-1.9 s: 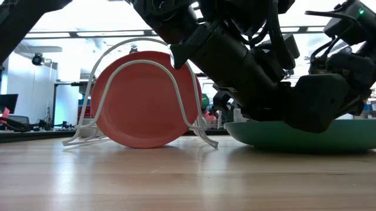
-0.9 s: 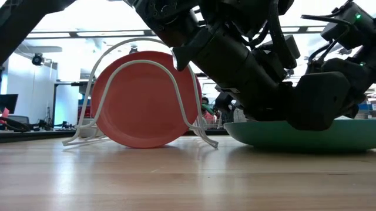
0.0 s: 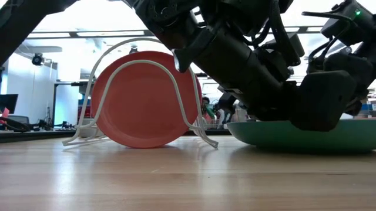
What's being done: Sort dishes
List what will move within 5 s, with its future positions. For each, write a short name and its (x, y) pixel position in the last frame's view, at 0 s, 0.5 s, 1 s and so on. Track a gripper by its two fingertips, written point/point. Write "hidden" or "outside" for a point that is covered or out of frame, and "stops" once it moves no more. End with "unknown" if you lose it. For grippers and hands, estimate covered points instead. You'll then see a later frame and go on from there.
robot's left gripper: (301, 128)/(301, 128) (302, 129)/(302, 129) (301, 130)/(301, 130) (301, 128)/(301, 128) (302, 127)/(302, 127) (301, 127)/(301, 127) (300, 126)/(300, 126) (299, 126)/(299, 126) (304, 123)/(304, 123) (309, 109)/(309, 109) (310, 111)/(310, 111)
robot's right gripper: (318, 122)/(318, 122) (319, 119)/(320, 123) (318, 120)/(318, 125) (319, 124)/(319, 128) (316, 124)/(316, 126) (314, 123)/(313, 125) (312, 123)/(312, 124) (310, 124)/(310, 124) (313, 120)/(313, 120) stops

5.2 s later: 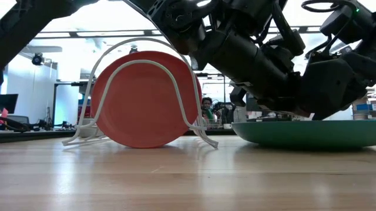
green plate: (312, 134) (312, 134) (312, 134) (312, 134) (312, 134) (311, 135) (309, 135) (307, 135) (304, 135) (301, 135) (301, 135)
robot's left gripper: (310, 111)/(310, 111) (306, 115)/(306, 115) (301, 107)/(301, 107) (274, 124)/(274, 124) (274, 132)/(274, 132) (278, 135)/(278, 135) (279, 132)/(279, 132) (277, 129)/(277, 129) (283, 116)/(283, 116) (286, 104)/(286, 104) (264, 82)/(264, 82)
robot's right gripper: (315, 120)/(315, 120) (316, 121)/(316, 121) (309, 108)/(309, 108) (317, 117)/(320, 119) (320, 125)/(323, 130) (315, 128)/(316, 132) (310, 126)/(310, 126) (316, 121)/(316, 121) (311, 110)/(311, 110) (312, 111)/(312, 111) (316, 106)/(316, 106)

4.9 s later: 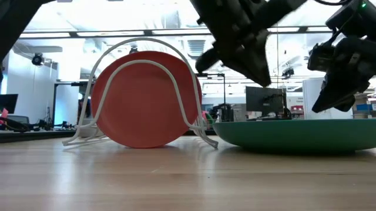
green plate: (301, 135) (301, 135) (303, 135) (309, 135) (314, 135) (320, 135) (323, 135) stops
robot's left gripper: (271, 85)/(271, 85) (254, 84)/(254, 84) (254, 87)/(254, 87) (255, 90)/(255, 90) (263, 80)/(263, 80) (283, 57)/(283, 57) (267, 76)/(267, 76) (264, 96)/(264, 96) (259, 103)/(259, 103) (262, 104)/(262, 104) (273, 87)/(273, 87)
robot's right gripper: (314, 110)/(314, 110) (316, 115)/(316, 115) (327, 134)/(327, 134) (344, 131)/(344, 131) (347, 132)/(347, 132) (368, 134)/(368, 134) (354, 120)/(354, 120) (345, 122)/(345, 122) (341, 129)/(341, 129) (347, 131)/(347, 131) (315, 104)/(315, 104)

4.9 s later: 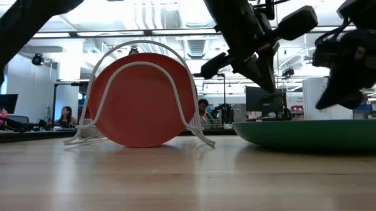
orange patterned plate: hidden hidden hidden hidden hidden hidden (343, 124) (342, 122) (341, 118) (339, 107) (338, 102)
green plate: (323, 135) (332, 136) (341, 137) (351, 137) stops
robot's left gripper: (274, 88)/(274, 88) (274, 83)/(274, 83) (283, 78)/(283, 78) (287, 90)/(287, 90) (273, 102)/(273, 102) (274, 106)/(276, 106) (268, 110)/(285, 104) (270, 123)/(288, 118) (274, 116)/(291, 111) (276, 96)/(290, 91) (279, 93)/(292, 87)
robot's right gripper: (321, 109)/(321, 109) (340, 127)/(340, 127) outside outside outside outside outside outside (374, 135)/(374, 135) (366, 130)/(366, 130) (352, 125)/(352, 125)

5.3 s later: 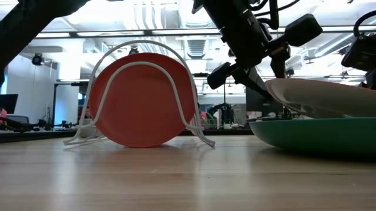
orange patterned plate: (340, 101) (343, 99) (345, 99) (344, 101) (344, 100) (343, 99) (341, 95) (337, 91) (336, 84) (336, 76) (336, 69)
green plate: (351, 137) (354, 137) (356, 137) stops
robot's left gripper: (280, 94)/(293, 88) (283, 94)/(284, 94) (287, 90)/(287, 89) (282, 90)/(283, 90) (286, 85)/(286, 84) (285, 78)/(286, 78) (289, 69)/(290, 69) (284, 63)/(285, 63) (291, 46)/(291, 46) (301, 22)/(302, 23) (308, 14)/(308, 14)
robot's right gripper: (346, 123)/(346, 123) (341, 121)/(341, 121) (344, 110)/(344, 110) (352, 98)/(352, 98) (354, 75)/(347, 81) (352, 75)/(343, 83) (354, 74)/(341, 83) (353, 62)/(339, 73) (350, 60)/(335, 68) (364, 56)/(343, 68) (363, 46)/(339, 60)

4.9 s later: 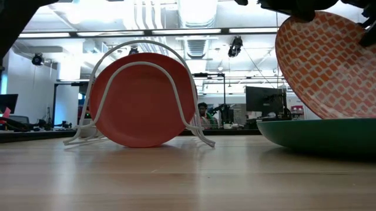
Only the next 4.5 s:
orange patterned plate: (336, 69) (336, 66) (336, 63) (336, 61) (337, 60) (327, 51) (302, 39) (268, 15) (239, 18) (211, 27)
robot's left gripper: (307, 14)/(308, 14) (312, 5)/(313, 5) (313, 4)/(313, 4) (312, 2)/(315, 2) outside outside outside outside outside outside
robot's right gripper: (364, 45)/(339, 60) (359, 52)/(339, 61) (349, 57)/(339, 60) (345, 59)/(343, 60) (348, 53)/(345, 54) (338, 46)/(336, 48) (316, 39)/(315, 41) (279, 11)/(278, 12) (245, 25)/(245, 25) (222, 31)/(222, 32)

